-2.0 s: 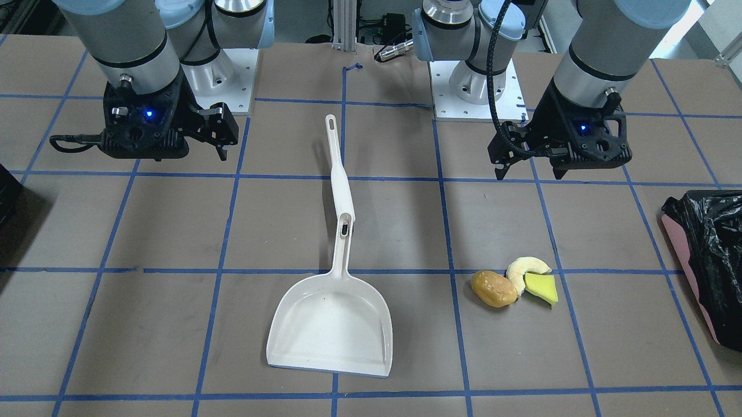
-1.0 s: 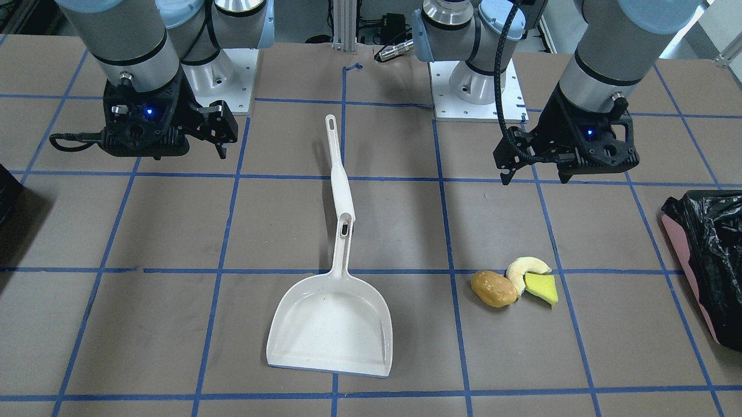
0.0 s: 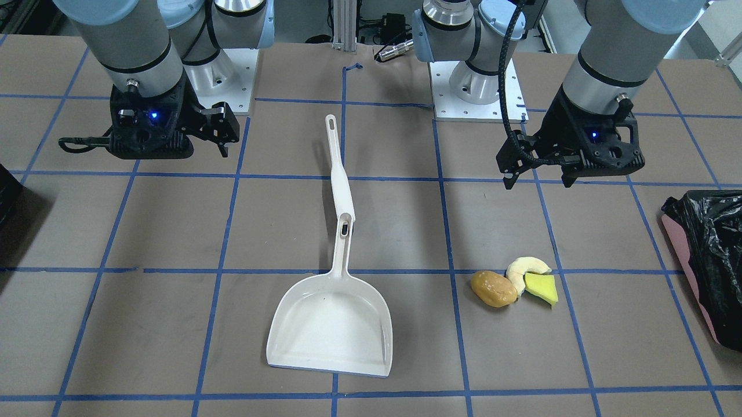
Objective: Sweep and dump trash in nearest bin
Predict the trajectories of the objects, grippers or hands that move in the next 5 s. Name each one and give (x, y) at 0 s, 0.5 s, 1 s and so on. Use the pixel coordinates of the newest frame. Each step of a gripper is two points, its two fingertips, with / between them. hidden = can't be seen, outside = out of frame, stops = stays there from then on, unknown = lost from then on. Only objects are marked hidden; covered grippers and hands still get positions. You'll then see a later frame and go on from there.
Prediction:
white dustpan: (332, 316) (332, 316) (332, 316) (332, 316) (332, 316) (332, 316) (332, 316) (329, 316) (325, 314) (321, 313) (348, 325)
robot's left gripper: (561, 185)/(508, 187) (560, 192)/(507, 194) (570, 230)/(514, 233) (492, 254)/(436, 255) (434, 270)/(380, 266) (398, 272)/(348, 265) (377, 269)/(332, 260) (363, 261)/(323, 251) (358, 254)/(327, 247) (347, 250)/(332, 246) (349, 250)/(334, 246)
robot's right gripper: (223, 153)/(165, 154) (223, 153)/(165, 153) (237, 146)/(180, 148) (251, 157)/(196, 160) (305, 148)/(257, 150) (348, 142)/(306, 145) (344, 139)/(311, 143) (344, 147)/(313, 151) (346, 154)/(322, 157) (344, 152)/(327, 154) (343, 150)/(333, 152)

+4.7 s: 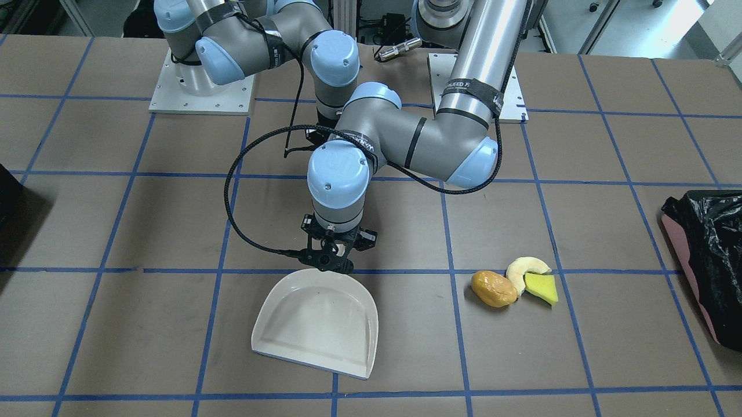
white dustpan: (319, 313) (376, 337) (435, 359) (523, 337) (610, 315) (643, 299) (628, 289) (613, 279) (612, 281) (615, 284) (618, 286)
white hand brush: hidden hidden (349, 183) (364, 212) (380, 240) (403, 256) (433, 261) (463, 266) (489, 283) (517, 285) (544, 285)
orange-brown bread roll: (494, 288) (494, 288) (494, 288) (494, 288) (494, 288) (494, 288) (495, 288) (495, 289) (516, 301) (542, 310) (569, 318)
pale curved food piece: (525, 271) (525, 271) (525, 271) (525, 271) (525, 271) (525, 271) (525, 271) (525, 271) (528, 271) (547, 276) (568, 281)
yellow sponge piece: (541, 288) (541, 288) (541, 288) (541, 288) (541, 288) (541, 288) (541, 288) (542, 288) (548, 287) (573, 291) (600, 295)
robot's left gripper: (347, 248)/(333, 244) (361, 263)/(346, 258) (472, 292)/(454, 285) (625, 275)/(607, 265) (712, 262)/(696, 248) (717, 276)/(707, 261) (699, 278)/(694, 263) (688, 283)/(685, 268) (685, 284)/(681, 270) stops
robot's right gripper: (344, 150)/(330, 152) (343, 151)/(333, 152) (348, 147)/(337, 148) (355, 159)/(343, 160) (377, 188)/(365, 188) (415, 222)/(403, 221) (443, 210)/(431, 208) (471, 226)/(460, 224) (497, 247)/(486, 245) (525, 243)/(514, 241) (552, 245)/(540, 244)

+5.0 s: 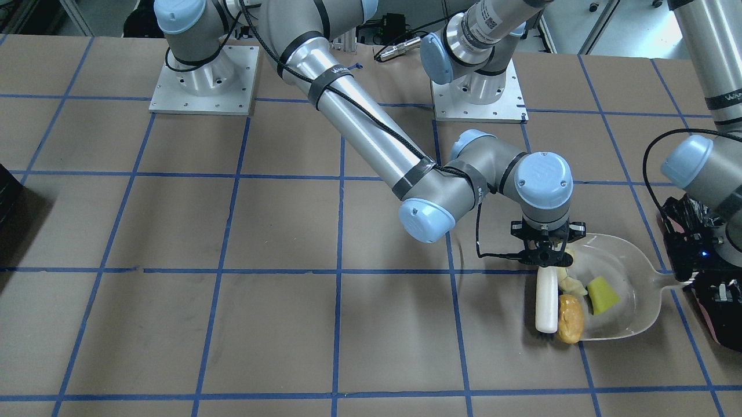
white dustpan: (618, 286) (618, 286) (618, 288) (618, 289) (623, 294) (629, 299) (682, 270) (735, 241) hidden hidden hidden
white hand brush: (546, 285) (570, 278) (584, 274) (596, 271) (577, 274) (556, 278) (450, 250) (344, 222) (337, 204) (333, 191) (336, 186)
orange-brown bread roll: (570, 319) (595, 314) (601, 317) (604, 320) (614, 324) (625, 328) hidden hidden hidden hidden hidden
pale curved food piece: (569, 281) (587, 272) (583, 267) (576, 262) (582, 268) (589, 275) (652, 257) (715, 239) hidden hidden hidden
yellow sponge piece: (602, 295) (613, 298) (620, 300) (627, 302) (634, 305) (641, 308) hidden hidden hidden hidden hidden
robot's left gripper: (687, 289)/(683, 274) (688, 289)/(683, 274) (688, 290)/(683, 275) (688, 290)/(683, 275) (687, 293)/(681, 278) (696, 290)/(687, 275) outside/(736, 248) outside outside outside outside
robot's right gripper: (553, 244)/(541, 244) (575, 237)/(563, 237) (593, 234)/(580, 235) (609, 227)/(596, 228) (619, 214)/(604, 215) (572, 225)/(557, 224) (447, 216)/(434, 215) (360, 186)/(349, 184) (339, 167)/(328, 166) (337, 157)/(327, 157) (340, 153)/(330, 153)

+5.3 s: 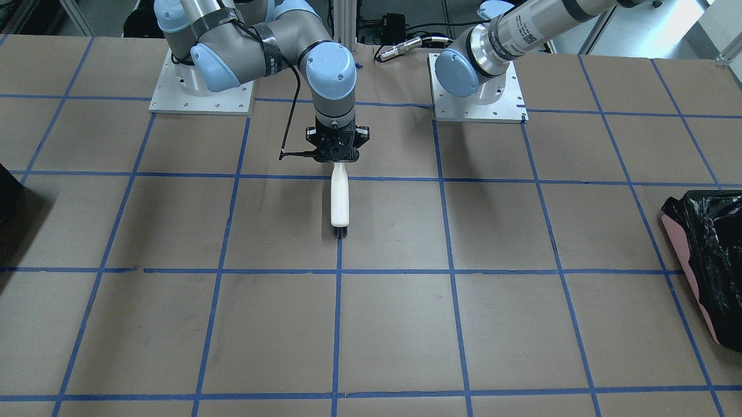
white dustpan: hidden hidden hidden hidden hidden hidden (634, 365) (504, 370) (426, 346) (369, 329) (349, 324)
robot's left gripper: outside outside outside outside outside outside (695, 303)/(670, 293) (529, 295)/(509, 290) (440, 272)/(423, 270) (386, 257)/(370, 255) (363, 253)/(347, 250)
robot's right gripper: (345, 153)/(334, 153) (352, 157)/(329, 157) (366, 155)/(327, 155) (351, 136)/(306, 138) (271, 137)/(215, 138) (200, 135)/(133, 135) (199, 146)/(132, 146) (196, 151)/(128, 150) (189, 152)/(121, 151) stops

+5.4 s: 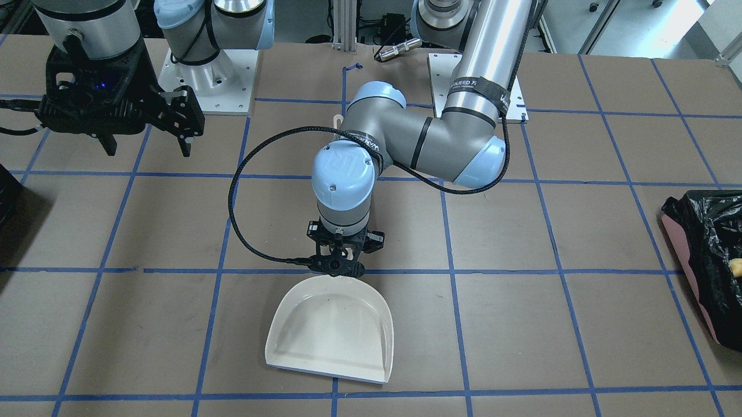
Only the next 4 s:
robot's left gripper: (355, 252)/(340, 249) (350, 251)/(335, 249) (346, 249)/(331, 247) (343, 248)/(326, 246) (366, 251)/(322, 249) (465, 270)/(413, 269) (586, 246)/(529, 247) (577, 224)/(519, 222) (564, 210)/(506, 207)

